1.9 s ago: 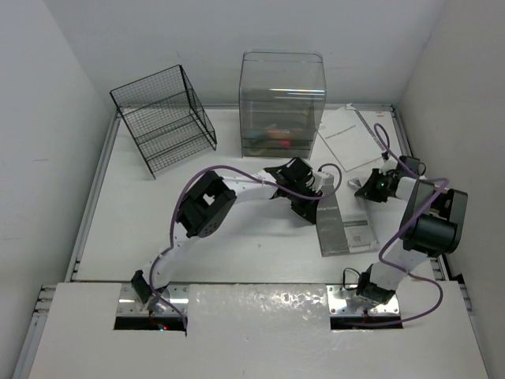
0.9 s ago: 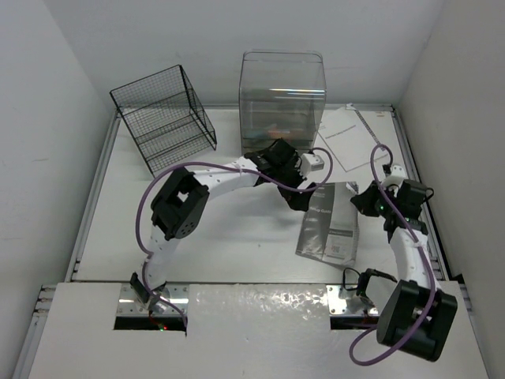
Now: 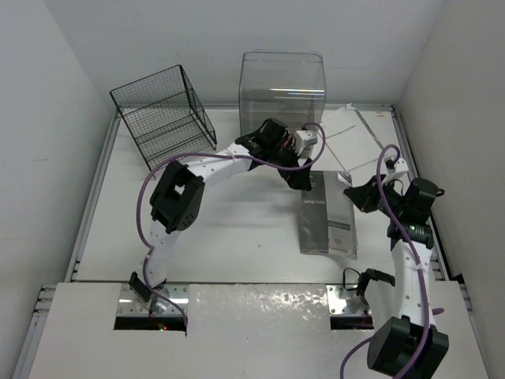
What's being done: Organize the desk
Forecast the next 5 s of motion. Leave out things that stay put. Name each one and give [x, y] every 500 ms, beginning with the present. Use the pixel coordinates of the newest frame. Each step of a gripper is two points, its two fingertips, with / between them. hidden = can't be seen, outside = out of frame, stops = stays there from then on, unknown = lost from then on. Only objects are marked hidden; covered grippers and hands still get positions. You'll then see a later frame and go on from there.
grey and white setup guide booklet: [327, 214] [330, 216] [326, 214] [323, 206] [324, 198] [325, 195] [327, 198] [319, 206] [292, 205] [263, 195] [236, 188]
robot's left gripper: [302, 173]/[312, 190] [314, 187]/[314, 189] [307, 192]/[308, 193] [307, 179]/[308, 180] [308, 172]/[310, 173] [309, 173]/[311, 173] [313, 173]/[316, 174] [292, 163]/[309, 178] [204, 115]/[230, 134] [152, 131]/[180, 147] [171, 142]/[193, 160]
robot's right gripper: [346, 189]/[346, 189] [344, 189]/[345, 189] [366, 183]/[396, 190] [328, 206]/[359, 202] [282, 212]/[308, 196] [303, 197]/[331, 190] [321, 197]/[323, 197] [318, 208]/[320, 207] [290, 208]/[292, 206] [257, 191]/[258, 189] [232, 185]/[234, 184]

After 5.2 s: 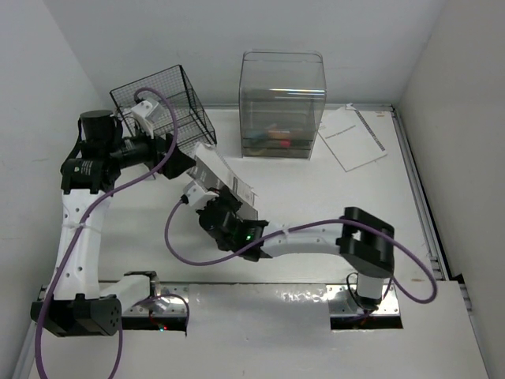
grey and white setup guide booklet: [223, 186] [216, 187] [216, 184] [201, 176] [168, 138] [155, 106] [155, 76] [155, 75] [159, 93] [157, 99] [155, 102]
robot's left gripper: [175, 146]/[196, 161] [174, 160]/[195, 167] [181, 173]/[198, 177] [183, 174]/[185, 175] [155, 140]/[158, 142] [134, 97]/[137, 100] [138, 63]/[141, 66] [135, 61]/[138, 63] [144, 82]/[147, 84] [126, 69]/[147, 80] [98, 53]/[125, 61]
robot's right gripper: [222, 187]/[224, 185] [215, 188]/[216, 187] [213, 185]/[214, 184] [195, 195]/[205, 186] [174, 210]/[194, 183] [196, 216]/[212, 187] [207, 221]/[223, 193] [212, 221]/[228, 195] [212, 223]/[228, 196] [210, 226]/[226, 200] [210, 229]/[226, 203]

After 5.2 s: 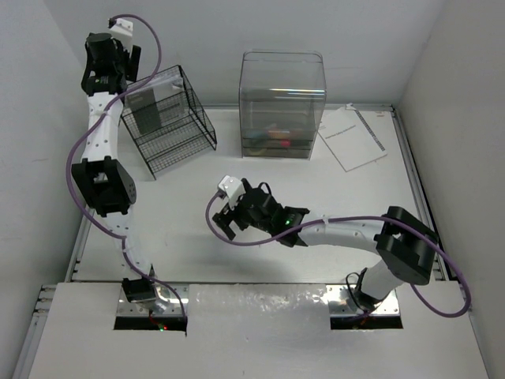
grey and white setup guide booklet: [154, 103] [154, 103] [154, 103] [154, 103] [154, 109] [153, 123] [152, 129] [153, 129] [150, 124] [146, 117] [145, 116]
black wire file rack: [164, 120] [164, 120] [164, 120] [164, 120] [164, 126] [163, 141] [163, 147] [163, 147] [160, 144] [158, 141] [157, 141]
robot's left gripper: [98, 59]/[126, 66] [101, 46]/[131, 57] [152, 120]/[164, 133] [169, 140]/[182, 154] [179, 152]/[181, 153] [180, 175]/[181, 176] [177, 177]/[188, 197] [175, 150]/[179, 155] [153, 114]/[163, 121] [130, 99]/[146, 105] [133, 104]/[152, 113]
robot's right gripper: [218, 222]/[235, 199] [240, 205]/[263, 188] [252, 203]/[275, 189] [251, 207]/[273, 194] [253, 211]/[274, 197] [253, 212]/[275, 198] [252, 213]/[274, 199] [255, 217]/[276, 203] [255, 219]/[276, 206] [255, 222]/[276, 209] [255, 225]/[276, 212]

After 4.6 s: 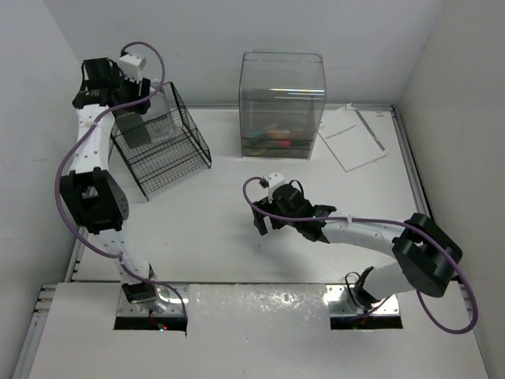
robot's left gripper: [133, 98]/[150, 104] [126, 99]/[148, 111] [121, 93]/[142, 106] [141, 104]/[143, 106] [145, 98]/[147, 100] [144, 101]/[146, 103] [129, 87]/[143, 95] [115, 77]/[141, 88] [102, 80]/[128, 90] [114, 87]/[130, 93] [126, 94]/[128, 95]

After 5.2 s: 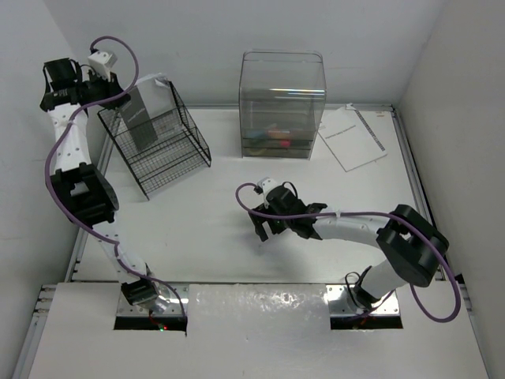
white safety instructions booklet: [352, 138] [352, 138] [352, 138] [352, 138] [352, 138] [352, 138] [352, 138] [352, 138] [352, 138] [341, 140] [348, 156]
robot's left gripper: [128, 95]/[131, 96] [130, 97]/[131, 98] [124, 95]/[126, 96] [111, 100]/[135, 106] [83, 70]/[117, 80] [108, 89]/[138, 101] [140, 104]/[165, 119] [139, 109]/[165, 124] [135, 111]/[163, 125] [139, 119]/[166, 132] [180, 147]/[197, 165]
robot's right gripper: [257, 231]/[277, 217] [257, 230]/[278, 217] [257, 230]/[278, 217] [262, 227]/[284, 213] [319, 183]/[349, 180] [363, 155]/[386, 165] [371, 154]/[395, 159] [365, 127]/[390, 128] [359, 134]/[379, 136] [361, 148]/[364, 148] [351, 198]/[351, 198]

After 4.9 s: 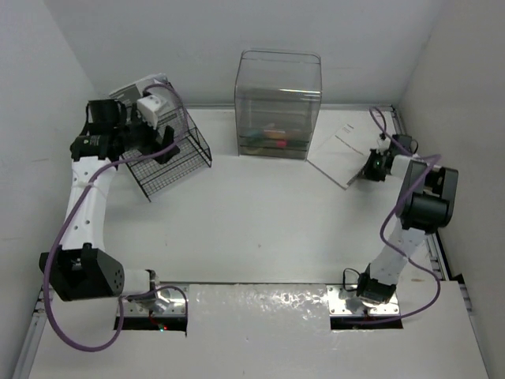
white safety instructions booklet: [348, 156] [348, 156] [348, 156] [348, 156] [351, 174] [348, 176] [310, 186] [278, 187] [270, 174] [212, 132] [154, 113]
robot's left gripper: [161, 134]/[181, 150] [206, 164]/[217, 186] [203, 166]/[215, 188] [202, 168]/[214, 188] [206, 167]/[218, 187] [223, 139]/[235, 163] [266, 131]/[271, 165] [267, 135]/[268, 171] [266, 155]/[266, 158] [211, 115]/[212, 117] [137, 94]/[138, 96]
robot's right gripper: [358, 177]/[359, 177] [350, 209]/[369, 219] [366, 157]/[384, 171] [370, 151]/[376, 158] [377, 159]/[378, 159] [369, 153]/[370, 153] [327, 163]/[328, 162] [287, 162]/[287, 161] [281, 162]/[283, 157] [278, 172]/[295, 151] [279, 175]/[295, 155]

